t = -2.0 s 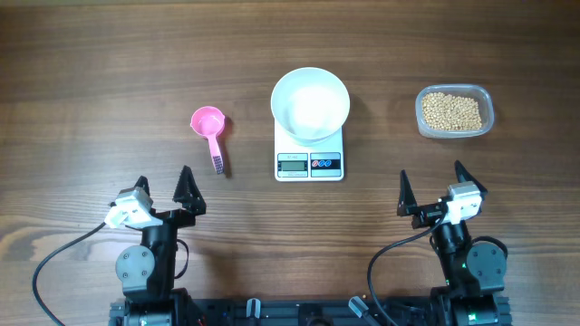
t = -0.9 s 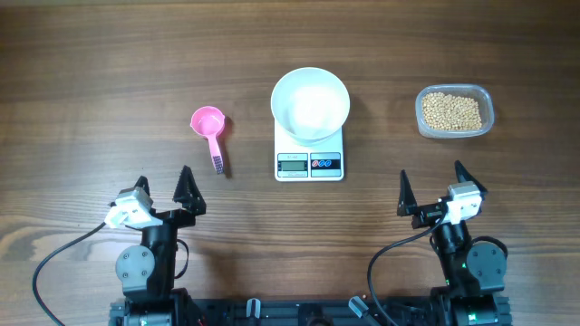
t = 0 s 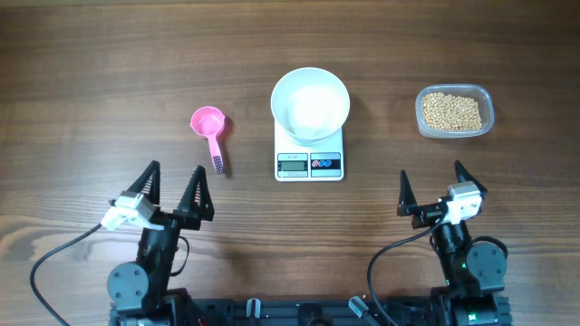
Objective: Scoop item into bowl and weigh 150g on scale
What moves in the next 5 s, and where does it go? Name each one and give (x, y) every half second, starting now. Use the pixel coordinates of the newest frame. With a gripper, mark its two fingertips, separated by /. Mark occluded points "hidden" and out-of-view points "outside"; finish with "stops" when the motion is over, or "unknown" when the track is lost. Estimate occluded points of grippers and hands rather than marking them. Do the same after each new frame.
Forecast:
pink measuring scoop: (209, 132) (209, 132) (209, 132) (209, 132) (209, 132) (209, 132) (210, 124) (213, 86) (228, 25) (290, 22) (306, 22)
robot's left gripper: (157, 162)/(200, 167) (144, 150)/(195, 152) (171, 151)/(209, 125) (184, 159)/(219, 137) (200, 157)/(229, 142) (210, 156)/(228, 147) (218, 148)/(221, 147) (233, 107)/(233, 107) (250, 28)/(250, 28) (314, 32)/(314, 32) (322, 20)/(322, 20)
robot's right gripper: (404, 171)/(454, 162) (403, 171)/(453, 162) (403, 172)/(453, 162) (403, 172)/(453, 162) (403, 172)/(453, 162) (403, 172)/(453, 162) (403, 172)/(453, 162) (403, 172)/(453, 162) (425, 178)/(483, 157) (376, 117)/(421, 65) (375, 41)/(364, 55)

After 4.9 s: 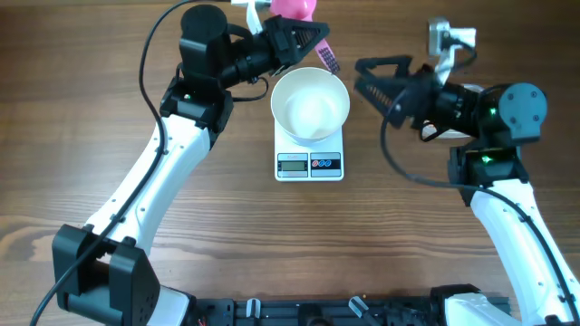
pink measuring scoop: (304, 22) (318, 22) (340, 38) (339, 37) (341, 34) (393, 27) (460, 59) (484, 80) stops
robot's left gripper: (326, 28)/(326, 28) (343, 23)/(343, 23) (364, 46)/(364, 46) (365, 46)/(365, 46) (364, 46)/(366, 44) (356, 53)/(374, 35) (257, 95)/(294, 79) (293, 145)/(293, 145) (290, 165)/(290, 165) (305, 162)/(305, 162) (324, 160)/(324, 160)
robot's right gripper: (358, 76)/(358, 63) (372, 41)/(359, 71) (366, 53)/(360, 70) (364, 58)/(361, 67) (361, 64)/(361, 64) (403, 52)/(403, 53) (467, 89)/(467, 90) (484, 88)/(485, 88) (483, 92)/(484, 93) stops

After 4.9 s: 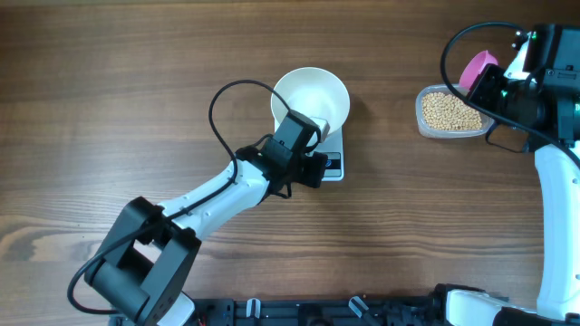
pink measuring scoop: (485, 77) (485, 73) (486, 71) (488, 67) (489, 62) (490, 56) stops
robot's left gripper: (322, 166)/(322, 166) (315, 156)/(315, 156) (321, 148)/(321, 148) (298, 166)/(298, 166) (311, 162)/(311, 162) (315, 160)/(315, 160) (318, 157)/(318, 157) (316, 160)/(316, 160) (317, 162)/(317, 162) (317, 163)/(317, 163) (322, 139)/(323, 139)
robot's right gripper: (480, 91)/(481, 91) (481, 88)/(482, 88) (481, 85)/(482, 86) (483, 82)/(483, 83) (484, 78)/(485, 78) (486, 71)/(486, 71) stops

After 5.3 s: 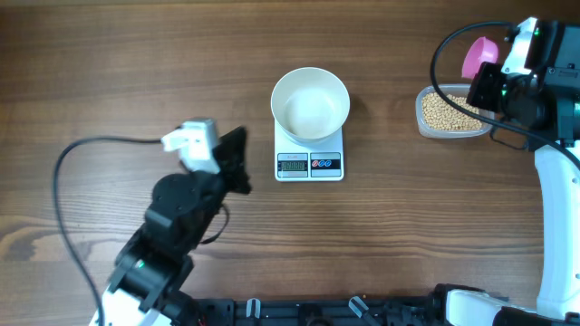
pink measuring scoop: (487, 64) (478, 65) (476, 50) (466, 55) (460, 77) (467, 98) hidden (465, 111) (462, 112) stops
robot's left gripper: (246, 128)/(247, 128) (179, 158)/(227, 153) (175, 184)/(223, 178) stops
robot's right gripper: (483, 83)/(483, 83) (474, 91)/(475, 91) (469, 73)/(470, 73) (475, 63)/(476, 63) (469, 97)/(469, 97) (472, 111)/(473, 111) (473, 119)/(474, 119) (465, 120)/(465, 120) (464, 123)/(465, 124) stops

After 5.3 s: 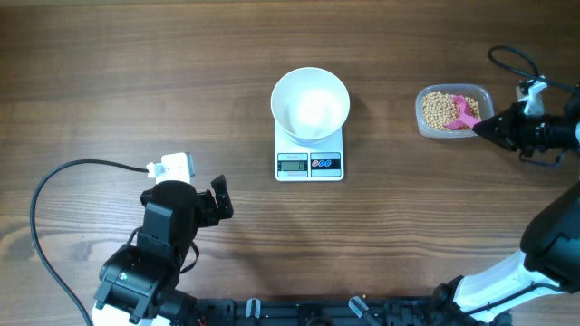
pink measuring scoop: (461, 115) (461, 115) (461, 115) (460, 109) (469, 115) (469, 108) (465, 104) (434, 99) (386, 93) (343, 88) (333, 86)
robot's right gripper: (475, 129)/(475, 130) (470, 128)/(471, 129) (475, 130)/(475, 130) (478, 123)/(478, 123) (484, 129)/(485, 129) (490, 125)/(490, 125) (487, 126)/(487, 126) (468, 122)/(468, 122) (421, 110)/(420, 111) (371, 99)/(371, 100) (354, 98)/(354, 98)

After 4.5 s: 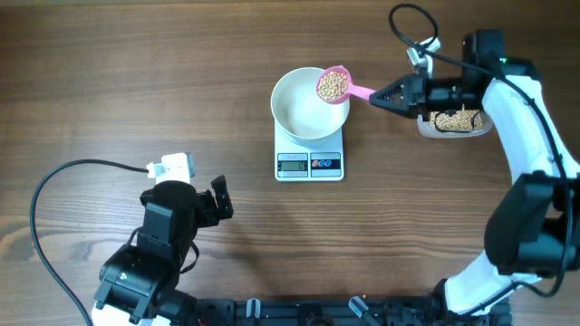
pink measuring scoop: (343, 88) (333, 86) (326, 93) hidden hidden (422, 76) (489, 104) (480, 102) hidden hidden (451, 115)
robot's right gripper: (371, 99)/(371, 100) (354, 98)/(354, 98) (340, 107)/(340, 107) (335, 110)/(335, 109) (325, 110)/(325, 109) (457, 90)/(458, 90) (495, 121)/(496, 121) (478, 116)/(479, 116) (463, 123)/(464, 123) (447, 134)/(447, 134) (446, 133)/(447, 134)

